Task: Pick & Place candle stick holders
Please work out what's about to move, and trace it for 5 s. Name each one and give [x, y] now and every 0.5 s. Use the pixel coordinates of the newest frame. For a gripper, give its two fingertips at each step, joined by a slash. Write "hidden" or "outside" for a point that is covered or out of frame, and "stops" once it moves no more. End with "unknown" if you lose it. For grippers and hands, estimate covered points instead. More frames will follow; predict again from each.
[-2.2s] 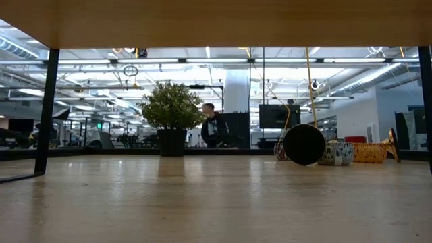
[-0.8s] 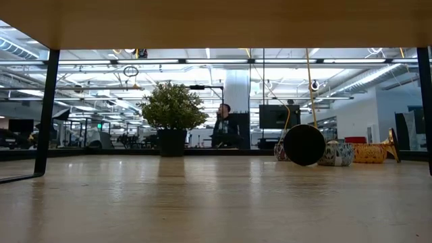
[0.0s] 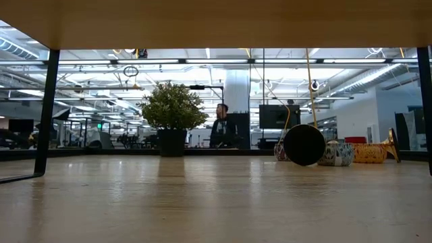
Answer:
right gripper: outside outside outside outside outside outside outside outside outside [285, 99]/[301, 106] [291, 120]/[309, 127]

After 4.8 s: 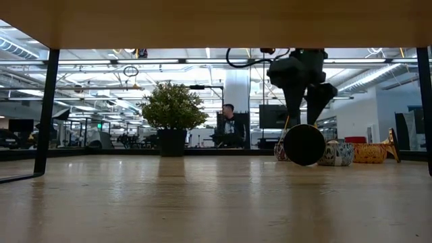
red and white patterned candle holder: [286, 152] [286, 152] [284, 152] [281, 152] [278, 152] [277, 152] [277, 152] [271, 138] [250, 76] [243, 53] [238, 47]
right gripper: [293, 119]/[310, 126] [287, 122]/[307, 128] [280, 144]/[298, 147] [275, 151]/[292, 153] [271, 155]/[288, 156] [269, 157]/[285, 157] [269, 157]/[283, 157] [261, 141]/[275, 142] [236, 81]/[254, 92] [232, 47]/[246, 68] [229, 39]/[238, 63]

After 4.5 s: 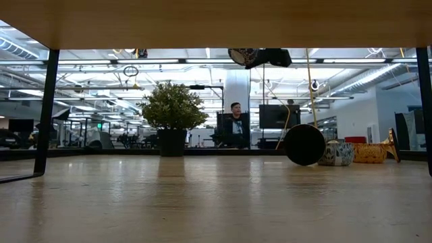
red and white patterned candle holder: [243, 53] [238, 47] [233, 41] [232, 40] [231, 38] [231, 38] [231, 39] [230, 39] [223, 41] [205, 45] hidden
right gripper: [232, 47]/[246, 68] [229, 39]/[238, 63] [225, 31]/[231, 57] [224, 29]/[229, 55] [223, 27]/[227, 53] [223, 27]/[227, 53] [223, 27]/[227, 54] [223, 27]/[227, 54] [224, 24]/[227, 55] [224, 19]/[227, 55] [223, 19]/[227, 54]

